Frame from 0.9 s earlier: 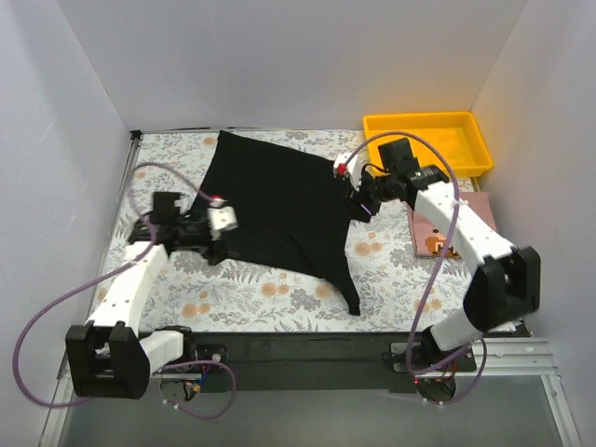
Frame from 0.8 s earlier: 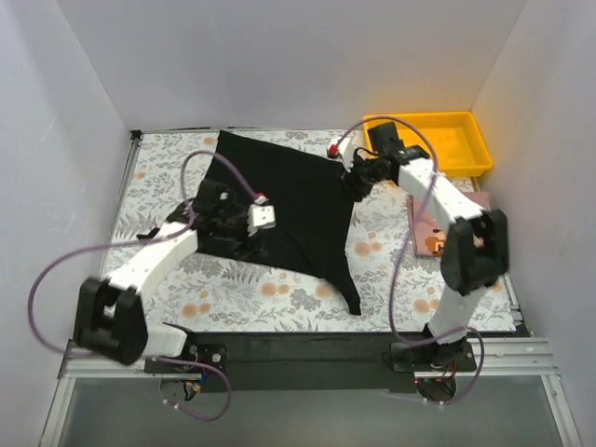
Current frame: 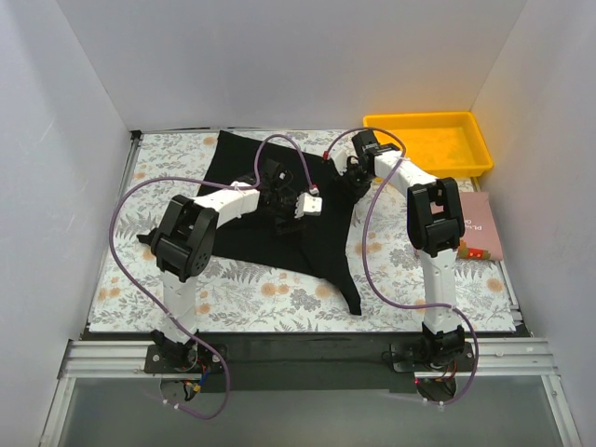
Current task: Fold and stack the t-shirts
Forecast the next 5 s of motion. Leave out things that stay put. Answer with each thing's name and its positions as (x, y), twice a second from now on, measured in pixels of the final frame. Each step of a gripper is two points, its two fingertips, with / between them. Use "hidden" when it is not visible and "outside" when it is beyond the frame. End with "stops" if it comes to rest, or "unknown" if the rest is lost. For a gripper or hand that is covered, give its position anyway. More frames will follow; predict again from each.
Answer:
black t-shirt: (275, 210) (276, 211) (264, 212) (269, 217) (273, 221) (273, 221) (272, 219) (272, 217) (260, 204) (242, 187) (243, 188)
robot's left gripper: (304, 219)/(302, 235) (289, 242)/(289, 242) (192, 229)/(192, 229) (181, 225)/(185, 238) (225, 245)/(222, 264) (243, 276)/(238, 295) (251, 291)/(241, 308) (249, 302)/(249, 302) (222, 131)/(222, 131) (193, 133)/(193, 133) (192, 133)/(192, 133)
robot's right gripper: (345, 204)/(351, 198) (348, 207)/(352, 202) (344, 266)/(344, 259) (354, 275)/(357, 262) (373, 258)/(375, 239) (371, 255)/(370, 237) (371, 252)/(371, 237) (373, 245)/(375, 226) (376, 235)/(384, 210) (355, 229)/(366, 213) (296, 237)/(304, 221)

